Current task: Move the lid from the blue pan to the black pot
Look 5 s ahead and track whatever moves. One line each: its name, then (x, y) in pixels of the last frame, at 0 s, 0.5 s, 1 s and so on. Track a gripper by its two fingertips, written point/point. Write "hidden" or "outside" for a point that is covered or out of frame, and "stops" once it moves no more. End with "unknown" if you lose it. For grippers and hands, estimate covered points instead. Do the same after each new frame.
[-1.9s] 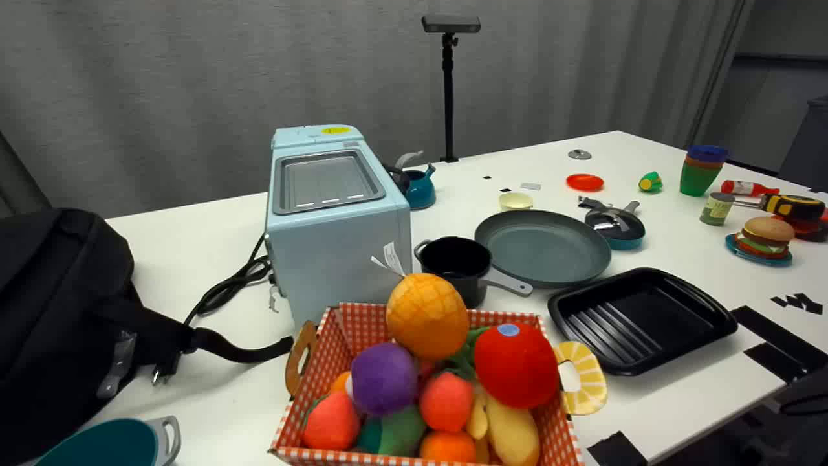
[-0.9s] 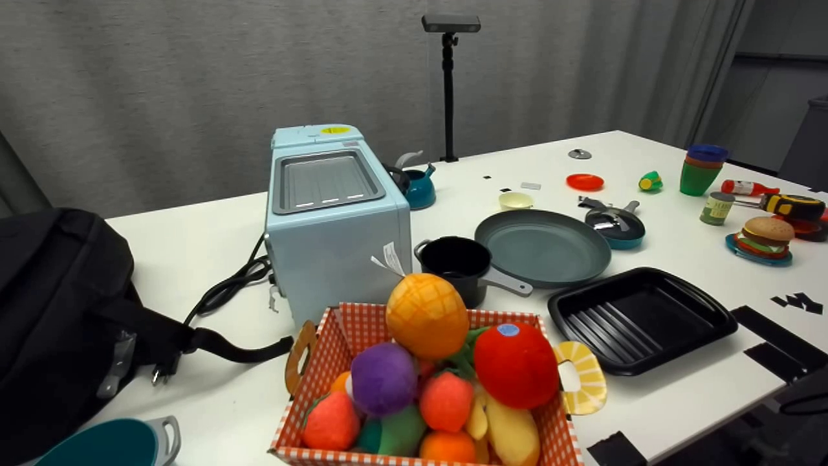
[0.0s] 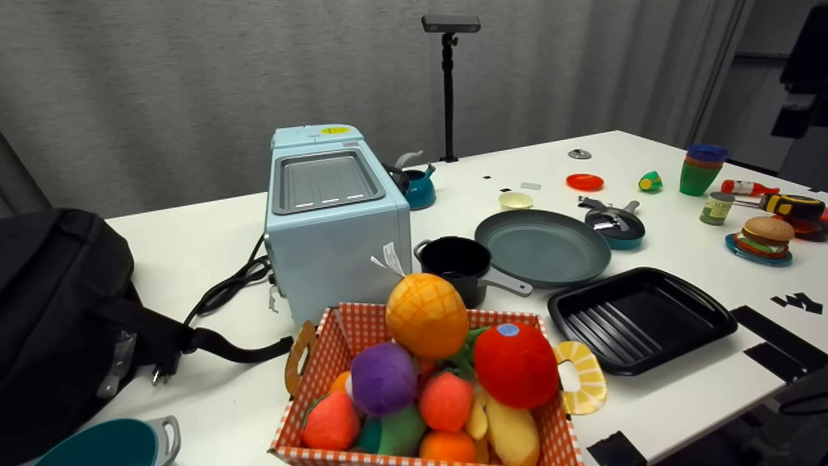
gripper: (819, 123)/(789, 134) (713, 139)/(678, 149) (673, 145)/(640, 156) (674, 145)/(640, 156) (675, 150)/(642, 164) (665, 168)/(635, 186) (643, 180)/(613, 198) (633, 183)/(604, 199) (630, 197)/(602, 214) (625, 205)/(597, 221) (621, 216)/(604, 224)

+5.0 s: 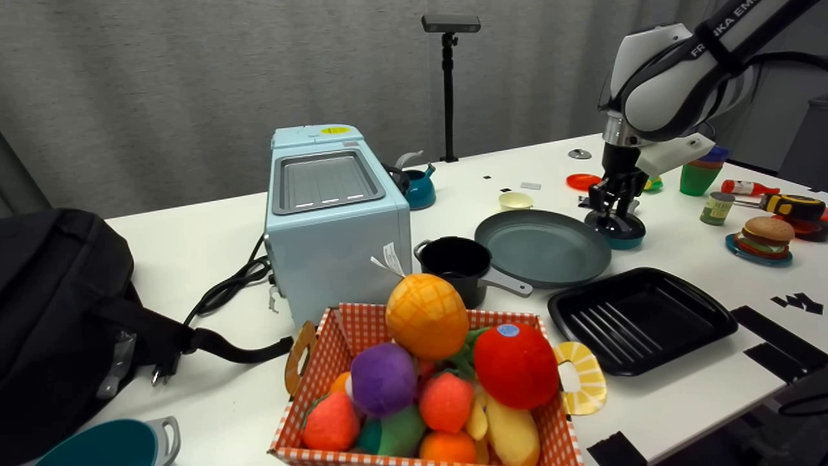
glass lid with gray handle: (615, 224) (608, 215) (597, 191) (580, 182) (549, 204) (521, 227) (497, 244) (473, 248) (461, 245) (457, 249) (457, 254)
gripper: (621, 216)/(604, 224) (613, 215)/(608, 217) (608, 187)/(603, 189) (579, 166)/(574, 168) (547, 194)/(543, 197) (522, 219)/(517, 223) (498, 239)/(494, 243) (470, 235)/(465, 240) (463, 233)/(458, 238) (458, 237)/(453, 241) (456, 243)/(451, 248)

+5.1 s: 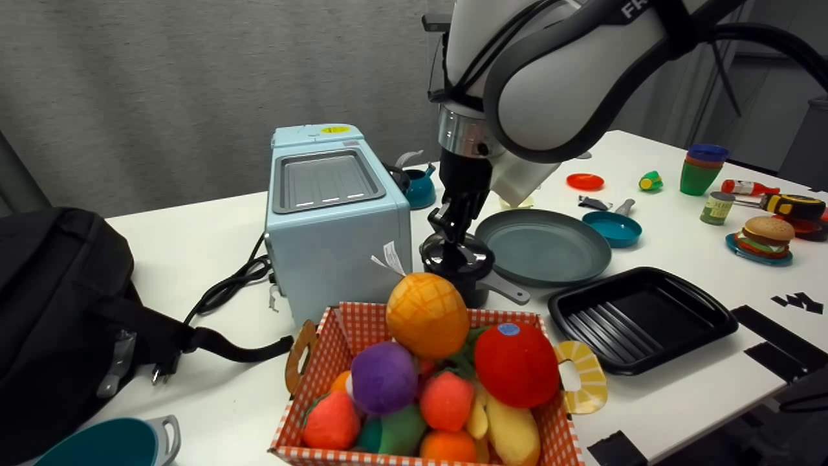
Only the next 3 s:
gripper: (457, 244)/(451, 249) (470, 232)/(448, 252) (496, 207)/(467, 229) (530, 174)/(502, 192) (574, 148)/(550, 164) (611, 131)/(592, 145) (612, 133)/(593, 147)

